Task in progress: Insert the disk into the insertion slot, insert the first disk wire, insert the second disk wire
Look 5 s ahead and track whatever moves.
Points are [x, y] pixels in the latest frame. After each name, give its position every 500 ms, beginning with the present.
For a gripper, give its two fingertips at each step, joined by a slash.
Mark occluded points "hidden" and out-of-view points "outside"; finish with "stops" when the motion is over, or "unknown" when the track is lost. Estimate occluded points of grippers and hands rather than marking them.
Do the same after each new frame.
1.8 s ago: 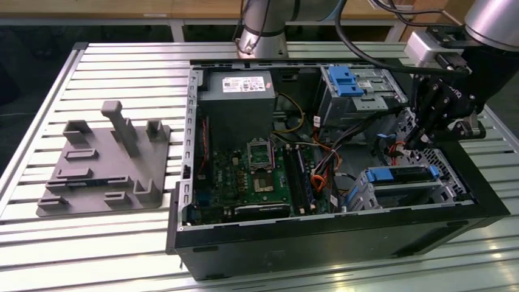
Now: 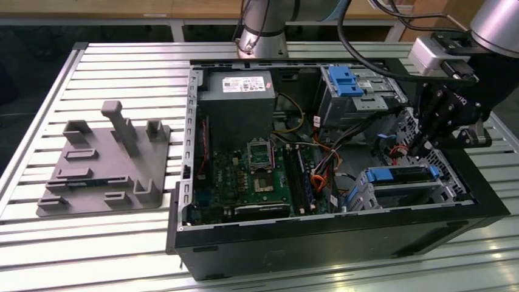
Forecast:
black disk power connector with red and orange wires: [410, 152] [412, 155] [414, 158] stops
gripper: [415, 151]/[417, 154] [417, 154]/[419, 157] [419, 157]/[421, 160] stops

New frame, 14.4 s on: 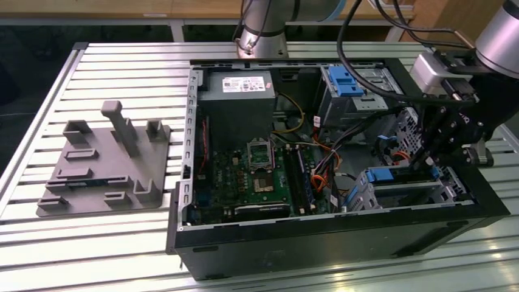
gripper: [417, 165]/[419, 169] [416, 166]/[418, 170] [415, 168]/[417, 171] [415, 167]/[417, 171] [418, 156]/[426, 170] [425, 146]/[434, 160] [426, 145]/[434, 160] [426, 145]/[434, 159] [426, 145]/[434, 159] [427, 142]/[436, 156] [428, 132]/[437, 145]

